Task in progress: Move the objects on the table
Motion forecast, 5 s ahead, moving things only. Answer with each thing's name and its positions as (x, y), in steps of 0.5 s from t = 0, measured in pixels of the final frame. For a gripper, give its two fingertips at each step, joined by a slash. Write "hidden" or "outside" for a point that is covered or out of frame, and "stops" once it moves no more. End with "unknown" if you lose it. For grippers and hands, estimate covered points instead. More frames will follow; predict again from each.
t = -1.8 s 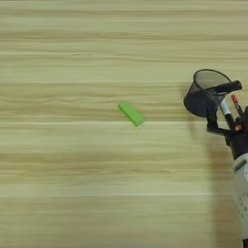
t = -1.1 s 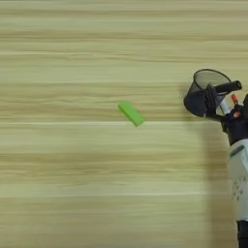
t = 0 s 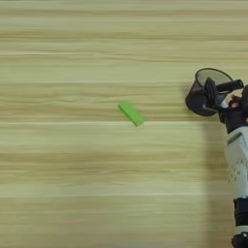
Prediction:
black marker: (218, 89) (218, 89) (215, 89) (220, 78) (225, 67) (222, 56) (202, 70) (182, 85) (170, 100) (166, 104) (163, 107)
black mesh pen holder: (208, 92) (208, 92) (206, 91) (206, 89) stops
black robot gripper: (209, 77)/(246, 86) (212, 76)/(246, 84) (219, 77)/(233, 81) (224, 68)/(237, 70) (228, 58)/(241, 59) (225, 46)/(238, 46) (202, 61)/(214, 61) (179, 76)/(190, 76) (167, 97)/(177, 95) (165, 106)/(173, 104) (163, 113)/(170, 112)

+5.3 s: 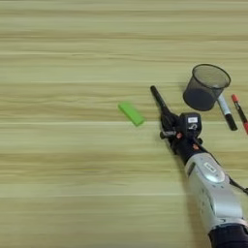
black robot gripper: (163, 113)/(170, 112) (158, 114)/(173, 112) (155, 109)/(180, 107) (162, 107)/(202, 109) (178, 108)/(217, 111) (188, 101)/(228, 102) (187, 95)/(227, 95) (186, 89)/(227, 88) (188, 87)/(227, 83) (189, 83)/(223, 80) (186, 84)/(220, 81)

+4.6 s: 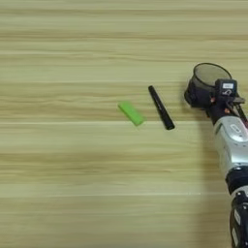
black mesh pen holder: (208, 85) (205, 87) (202, 88) (198, 93) (196, 96) (196, 98) (198, 99) stops
black robot gripper: (189, 82)/(222, 79) (185, 85)/(219, 82) (182, 88)/(215, 84) (177, 93)/(212, 89) (175, 98)/(211, 94) (176, 102)/(215, 100) (186, 117)/(226, 117) (198, 124)/(237, 124) (210, 130)/(246, 130) (205, 125)/(244, 125) (208, 120)/(245, 120)

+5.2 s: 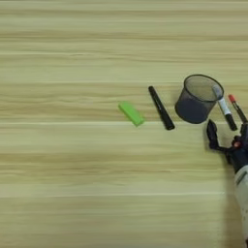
white marker with black cap: (225, 108) (225, 108) (225, 108) (225, 108) (224, 108) (223, 108) (229, 107) (238, 102) (246, 82) (244, 68) (230, 79)
black robot gripper: (210, 119)/(246, 119) (211, 117)/(245, 117) (212, 115)/(245, 114) (217, 116)/(239, 117) (222, 116)/(233, 117) (224, 116)/(232, 117) (230, 114)/(237, 116) (239, 109)/(244, 110) (246, 103)/(246, 103) outside (236, 89)/(243, 88)

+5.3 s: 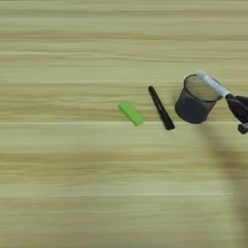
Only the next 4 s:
white marker with black cap: (218, 88) (219, 90) (220, 91) (218, 90) (216, 92) (214, 92) (206, 97) stops
black robot gripper: (227, 98)/(236, 96) (228, 100)/(237, 97) (229, 100)/(238, 96) (228, 99)/(237, 95) (225, 100)/(234, 96) (226, 99)/(235, 95) (223, 99)/(238, 94) (224, 95)/(245, 88) (238, 99)/(246, 92)

